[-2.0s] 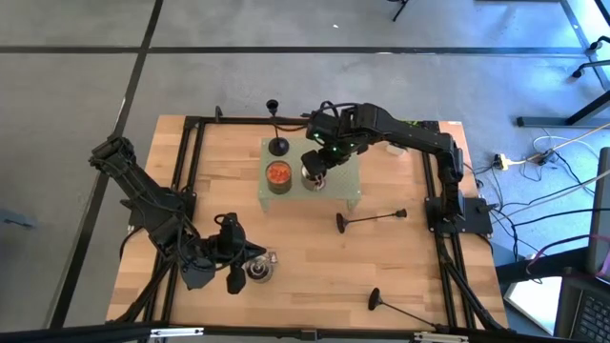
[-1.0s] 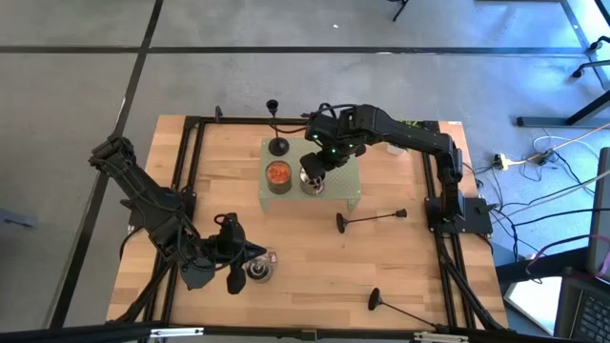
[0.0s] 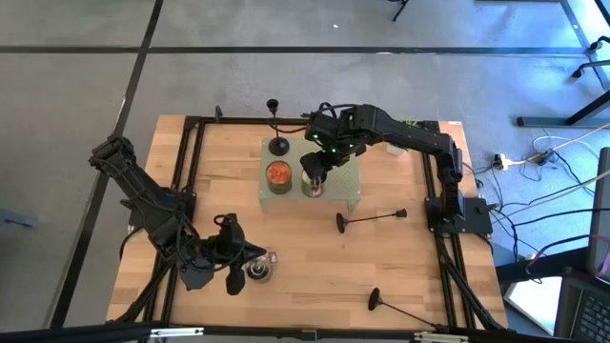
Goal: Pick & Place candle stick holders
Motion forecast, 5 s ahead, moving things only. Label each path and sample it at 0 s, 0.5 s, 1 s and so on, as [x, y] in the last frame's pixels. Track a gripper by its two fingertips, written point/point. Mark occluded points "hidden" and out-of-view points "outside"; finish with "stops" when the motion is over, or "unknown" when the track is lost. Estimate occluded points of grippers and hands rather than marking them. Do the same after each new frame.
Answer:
robot's right gripper: [321, 168]/[326, 166] [318, 163]/[323, 161] [303, 160]/[308, 157] [307, 219]/[311, 215] [337, 262]/[343, 258] [367, 281]/[374, 278] [375, 288]/[382, 285] [378, 294]/[385, 294] [365, 300]/[374, 301] [342, 291]/[350, 291] [394, 223]/[403, 223]

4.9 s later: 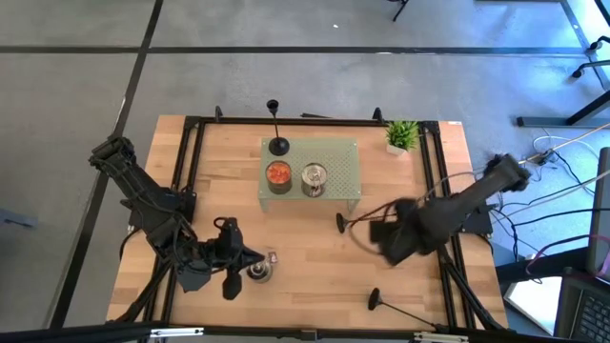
black candlestick holder: [371, 219] [371, 219] [371, 219] [371, 219] [371, 219] [371, 220] [371, 221] [375, 224] [390, 237] [371, 225] [346, 189]
robot's left gripper: [264, 258]/[264, 258] [268, 248]/[268, 248] [270, 241]/[270, 241] [273, 242]/[273, 242] [275, 238]/[275, 238] stops
robot's right gripper: [390, 235]/[399, 235] [401, 209]/[408, 206] [393, 226]/[394, 218] [392, 225]/[391, 217] [382, 226]/[381, 218] [374, 224]/[374, 217] [375, 224]/[374, 217] [378, 224]/[378, 223] [395, 240]/[395, 239] [386, 240]/[386, 239] [350, 205]/[350, 203]

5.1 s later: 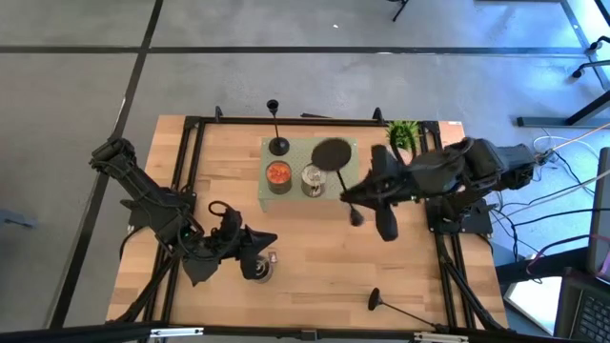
black candlestick holder: [340, 181] [344, 131] [356, 125] [304, 177] [295, 211] [288, 217] stops
robot's left gripper: [277, 236]/[277, 236] [278, 234]/[279, 234] [281, 232]/[281, 232] [296, 239]/[296, 239] [235, 189]/[235, 189] [256, 204]/[256, 203] [284, 226]/[284, 222] [282, 225]/[281, 221] [291, 240]/[290, 237] [288, 242]/[287, 241] [286, 242]/[286, 242]
robot's right gripper: [341, 198]/[341, 197] [326, 155]/[326, 154] [331, 131]/[331, 129] [291, 165]/[291, 164] [295, 198]/[294, 198] [284, 200]/[283, 199] [285, 203]/[284, 203] [287, 207]/[287, 207] [287, 206]/[287, 206] [287, 206]/[287, 206] [287, 198]/[287, 194]

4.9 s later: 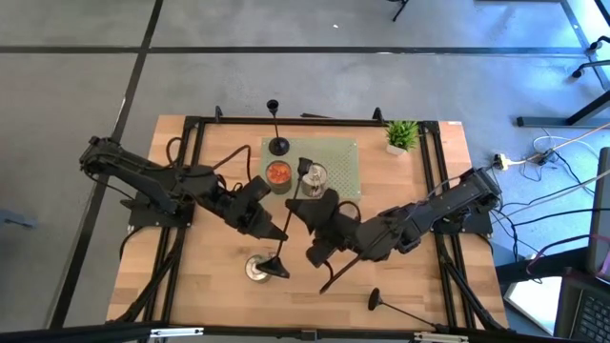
black candlestick holder: [288, 220] [287, 217] [288, 212] [287, 209] [287, 206] [280, 171] [271, 157] [263, 137] [272, 148] [280, 159] [280, 165]
robot's left gripper: [287, 241]/[287, 241] [289, 237]/[289, 237] [292, 229]/[292, 229] [292, 226]/[292, 226] [290, 226]/[290, 226] [291, 195]/[290, 195] [276, 176]/[276, 177] [270, 153]/[270, 154] [277, 151]/[278, 152] [285, 174]/[285, 174] [280, 179]/[280, 179]
robot's right gripper: [287, 200]/[287, 198] [287, 197]/[292, 183] [288, 195]/[299, 173] [291, 193]/[302, 173] [319, 217]/[332, 197] [355, 207]/[374, 185] [319, 207]/[322, 185] [303, 161]/[307, 142] [292, 140]/[300, 125] [275, 176]/[279, 158] [275, 172]/[280, 155]

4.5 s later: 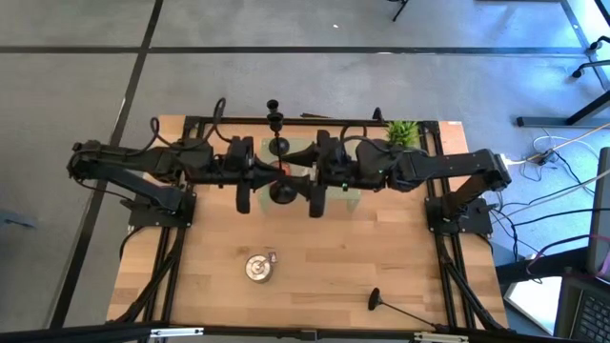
black candlestick holder: [280, 159] [280, 165] [280, 170] [280, 173] [283, 173] [282, 170] [284, 160] [288, 149] [293, 134] [302, 109] [310, 113]
robot's left gripper: [285, 174]/[285, 174] [280, 179]/[280, 179] [285, 190]/[285, 191] [285, 188]/[285, 189] [287, 186]/[287, 187] [290, 188]/[290, 188] [284, 187]/[284, 187] [283, 186]/[282, 187] [262, 177]/[261, 183] [257, 172]/[257, 177] [266, 180]/[268, 183]
robot's right gripper: [275, 176]/[279, 158] [275, 172]/[280, 155] [275, 172]/[279, 156] [275, 172]/[278, 160] [274, 173]/[276, 165] [270, 177]/[271, 172] [270, 175]/[271, 170] [271, 168]/[272, 167] [291, 128]/[291, 127] [293, 111]/[294, 110] [305, 110]/[306, 109]

